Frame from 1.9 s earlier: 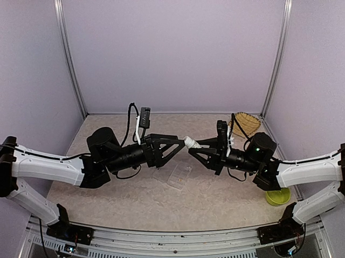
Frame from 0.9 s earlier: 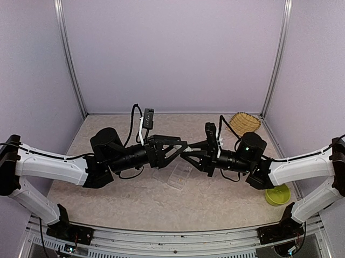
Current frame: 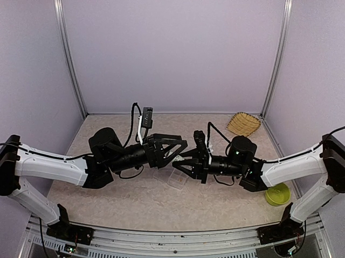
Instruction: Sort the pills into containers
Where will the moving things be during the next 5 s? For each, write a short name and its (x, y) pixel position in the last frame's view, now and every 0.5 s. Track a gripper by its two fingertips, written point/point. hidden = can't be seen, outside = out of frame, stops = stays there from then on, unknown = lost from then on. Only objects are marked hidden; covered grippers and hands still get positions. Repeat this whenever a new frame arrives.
small white pill bottle: (176, 157) (183, 146) (180, 149) (175, 153) (176, 152) (178, 152) (180, 152) stops
robot's left gripper: (181, 138)/(186, 144) (180, 138)/(185, 143) (179, 139)/(185, 144) (179, 139)/(185, 144) (179, 141)/(186, 146) (174, 139)/(181, 142) (172, 142)/(179, 143) (175, 146)/(180, 147) (176, 145)/(179, 146) (176, 145)/(178, 146) (175, 143)/(176, 144)
robot's right gripper: (173, 164)/(174, 158) (181, 152)/(183, 146) (180, 151)/(183, 146) (172, 160)/(174, 154) (171, 161)/(172, 155) (178, 155)/(180, 149) (179, 157)/(182, 150) (179, 157)/(182, 150) (179, 157)/(182, 150) (178, 157)/(181, 150) (176, 155)/(177, 151)

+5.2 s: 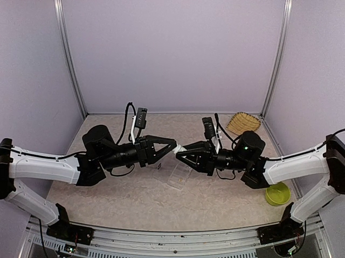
small white pill bottle: (181, 150) (179, 153) (179, 154) (178, 153) (178, 152) (177, 151) (175, 151) (166, 153) (149, 158) (143, 163) hidden
robot's left gripper: (175, 142)/(176, 144) (173, 144)/(174, 146) (172, 145)/(173, 147) (172, 144)/(173, 146) (172, 145)/(174, 147) (172, 147)/(174, 149) (171, 146)/(172, 148) (162, 148)/(165, 150) (144, 153)/(148, 154) (141, 161)/(146, 162) (137, 158)/(142, 159)
robot's right gripper: (177, 155)/(177, 152) (177, 157)/(175, 155) (175, 157)/(174, 155) (175, 157)/(174, 154) (175, 156)/(174, 154) (175, 156)/(174, 154) (175, 161)/(173, 154) (182, 151)/(186, 142) (187, 151)/(196, 141) (187, 155)/(197, 146) (188, 158)/(198, 148)

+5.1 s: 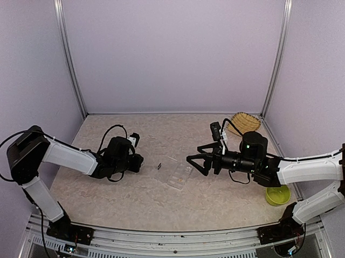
robot's left gripper: (137, 158)/(142, 159) (137, 158)/(142, 159) (134, 156)/(146, 159) (139, 148)/(156, 153) (146, 154)/(163, 157) (148, 163)/(164, 164) (150, 168)/(166, 168) (156, 171)/(170, 170) (159, 171)/(172, 171) (161, 168)/(173, 168) (168, 172)/(179, 172)
robot's right gripper: (188, 158)/(198, 149) (188, 160)/(198, 150) (187, 161)/(197, 152) (186, 165)/(198, 158) (187, 167)/(200, 164) (186, 171)/(199, 169) (185, 174)/(199, 173) (182, 175)/(195, 174) (179, 177)/(192, 176) (178, 176)/(191, 175) (177, 175)/(189, 175)

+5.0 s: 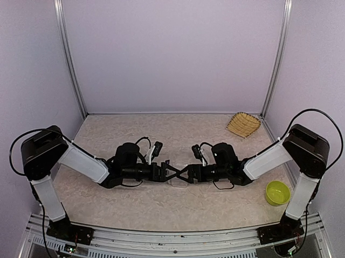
robot's left gripper: (168, 172)/(179, 173) (170, 175)/(181, 175) (172, 174)/(181, 174) (174, 176)/(183, 175) (175, 176)/(184, 175) stops
robot's right gripper: (177, 175)/(189, 175) (176, 175)/(188, 174) (174, 174)/(186, 175) (175, 175)/(185, 176) (175, 174)/(185, 176) (183, 174)/(194, 176) (188, 169)/(201, 172) (183, 169)/(200, 167) (182, 171)/(199, 168) (185, 170)/(202, 167) (186, 173)/(203, 169)

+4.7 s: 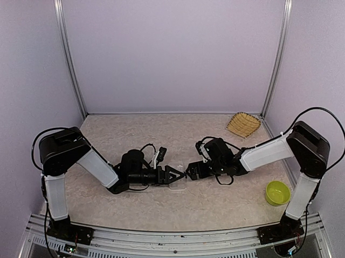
robot's left gripper: (176, 178)/(183, 176) (176, 178)/(183, 176) (176, 178)/(183, 176) (176, 175)/(183, 173) (168, 174)/(178, 172) (164, 177)/(173, 176) (166, 178)/(173, 177) (168, 178)/(173, 177) (170, 178)/(174, 177) (170, 178)/(175, 177) (168, 176)/(177, 175)
robot's right gripper: (187, 172)/(205, 168) (183, 175)/(197, 171) (179, 175)/(190, 174) (179, 175)/(188, 175) (179, 175)/(187, 174) (179, 174)/(186, 173) (180, 175)/(187, 175) (181, 177)/(187, 176) (181, 177)/(186, 176) (180, 176)/(186, 176) (182, 178)/(191, 176)

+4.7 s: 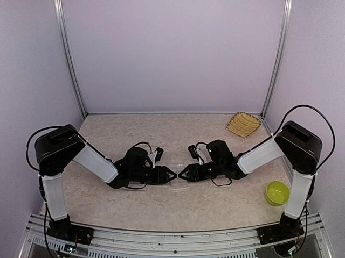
clear plastic pill organizer: (178, 176) (178, 176) (181, 176) (183, 174) (183, 174) (180, 171) (175, 167) (173, 164) stops
robot's left gripper: (169, 177)/(176, 176) (168, 175)/(178, 174) (173, 170)/(183, 169) (174, 163)/(187, 162) (161, 149)/(175, 149) (150, 150)/(166, 150) (148, 153)/(163, 153) (147, 154)/(162, 155) (146, 153)/(161, 154) (144, 152)/(160, 152) (142, 151)/(158, 151)
robot's right gripper: (179, 176)/(187, 175) (187, 179)/(197, 178) (194, 178)/(205, 176) (198, 178)/(208, 173) (195, 186)/(211, 173) (185, 182)/(202, 168) (174, 177)/(190, 163) (171, 174)/(187, 160) (170, 172)/(186, 157) (179, 172)/(195, 157) (183, 174)/(198, 158)

